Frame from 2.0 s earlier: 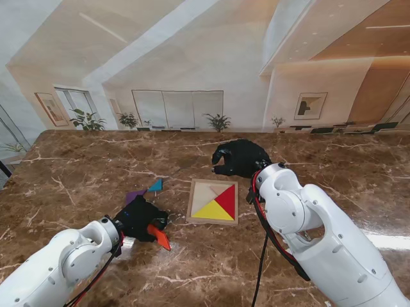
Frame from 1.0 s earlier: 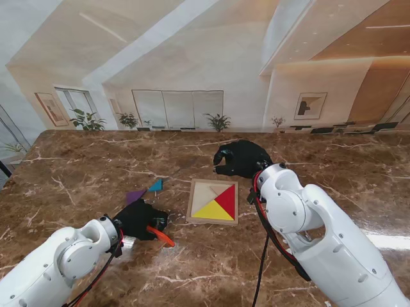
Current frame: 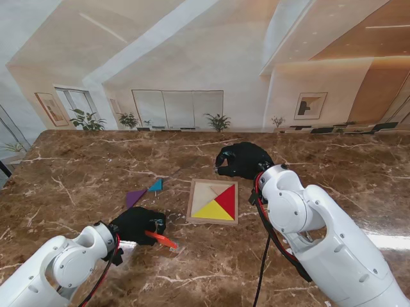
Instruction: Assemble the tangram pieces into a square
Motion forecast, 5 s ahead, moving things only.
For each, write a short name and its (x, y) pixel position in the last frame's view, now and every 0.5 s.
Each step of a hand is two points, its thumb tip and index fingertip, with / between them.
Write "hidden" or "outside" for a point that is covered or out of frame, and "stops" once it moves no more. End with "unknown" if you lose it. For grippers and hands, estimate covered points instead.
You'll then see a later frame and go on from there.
orange parallelogram tangram piece: (160, 239) (163, 233) (166, 224) (170, 221) (174, 219) (177, 211) (183, 205) (185, 203) (186, 200) (188, 199) (191, 201)
left robot hand: (155, 242)/(160, 232) (157, 236)/(162, 226) (160, 227)/(165, 218) (164, 223)/(170, 214) (167, 220)/(174, 212) (170, 211)/(177, 204) (176, 204)/(184, 198) (177, 201)/(186, 195) (179, 198)/(188, 193) (181, 196)/(190, 192) (185, 197)/(193, 194)

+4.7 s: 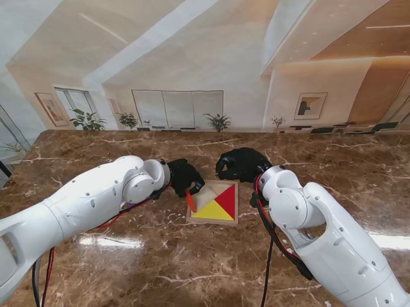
left robot hand: (184, 196)/(192, 193) (185, 198)/(193, 194) (185, 197)/(193, 193) (185, 196)/(193, 192) (186, 196)/(194, 192) (187, 197)/(195, 193) (188, 197)/(196, 194) (189, 198)/(197, 194) (190, 198)/(199, 195) stops

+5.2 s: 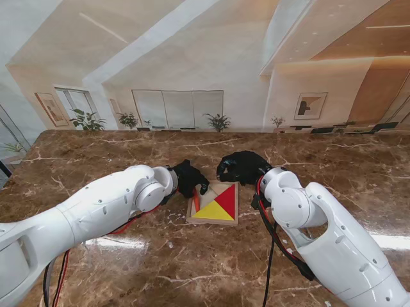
left robot hand: (191, 197)/(202, 193) (191, 198)/(203, 193) (193, 197)/(204, 192) (195, 197)/(205, 191) (196, 197)/(206, 189) (196, 197)/(207, 187) (197, 198)/(207, 185) (196, 197)/(206, 185) (194, 196)/(205, 187) (193, 196)/(204, 190) (192, 199)/(205, 192)

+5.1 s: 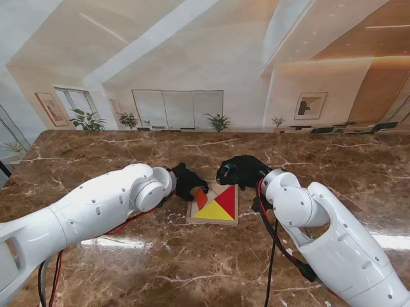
left robot hand: (192, 200)/(206, 192) (189, 200)/(203, 193) (186, 199)/(200, 192) (189, 198)/(203, 190) (190, 200)/(204, 192) (191, 202)/(206, 195) (187, 200)/(202, 192) (183, 197)/(197, 189) (182, 195)/(195, 188) (184, 198)/(198, 189) (183, 200)/(197, 191)

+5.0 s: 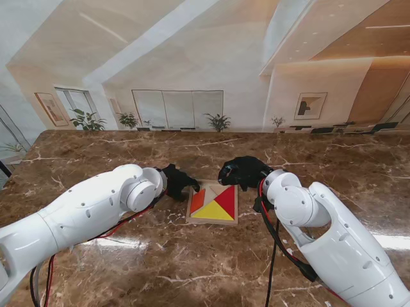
left robot hand: (183, 200)/(197, 191) (183, 200)/(195, 193) (180, 202)/(194, 194) (180, 202)/(194, 194) (182, 203)/(196, 194) (182, 204)/(196, 195) (180, 203)/(193, 193) (186, 203)/(201, 193) (192, 207)/(208, 197) (191, 209)/(207, 200) (188, 211)/(205, 201)

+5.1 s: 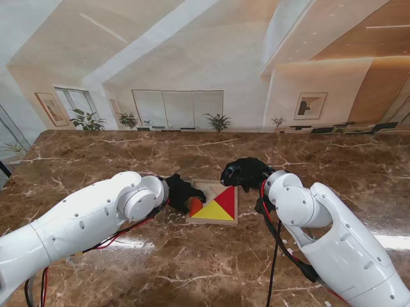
left robot hand: (187, 211)/(204, 201) (186, 203)/(200, 191) (185, 195)/(196, 180) (181, 194)/(191, 178) (177, 194)/(186, 177) (178, 192)/(186, 175) (179, 190)/(187, 174) (180, 190)/(188, 173) stops
right robot hand: (222, 183)/(222, 180) (221, 182)/(222, 179) (223, 181)/(223, 177) (233, 178)/(231, 170) (244, 175)/(239, 162) (257, 174)/(248, 159) (262, 175)/(251, 161) (265, 181)/(253, 164) (267, 184)/(256, 167) (269, 186)/(259, 168) (270, 187)/(263, 172)

